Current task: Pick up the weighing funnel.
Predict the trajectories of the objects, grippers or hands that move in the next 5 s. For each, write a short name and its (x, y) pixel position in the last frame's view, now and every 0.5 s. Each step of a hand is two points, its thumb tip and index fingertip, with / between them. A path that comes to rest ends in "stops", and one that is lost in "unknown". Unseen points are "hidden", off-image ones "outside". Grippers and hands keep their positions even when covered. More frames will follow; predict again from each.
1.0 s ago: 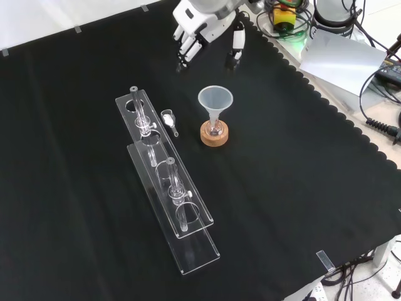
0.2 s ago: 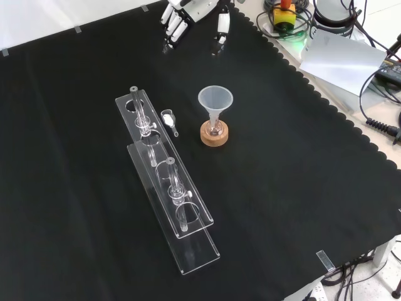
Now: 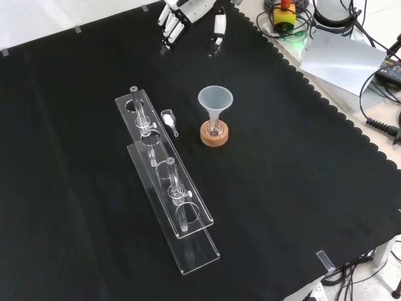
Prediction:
white five-fingered robot hand: (211, 56)/(163, 54) (203, 60)/(159, 60) (195, 65)/(155, 65) (191, 76)/(153, 78) (187, 91)/(152, 93) (184, 101)/(152, 103) (183, 107)/(152, 109) (182, 111)/(154, 113) (183, 115)/(155, 117) (183, 117)/(156, 119) (183, 119)/(157, 121)

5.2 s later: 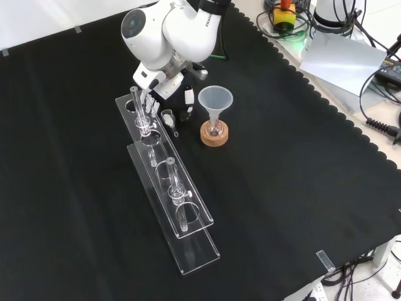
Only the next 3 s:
small glass weighing funnel with white powder: (169, 121) (169, 121) (170, 121) (171, 121) (171, 121) (170, 115) (170, 105)
white five-fingered robot hand: (183, 120)/(158, 122) (183, 121)/(159, 122) (182, 121)/(160, 122) (181, 121)/(161, 122) (180, 120)/(161, 122) (179, 115)/(161, 116) (179, 105)/(160, 107)

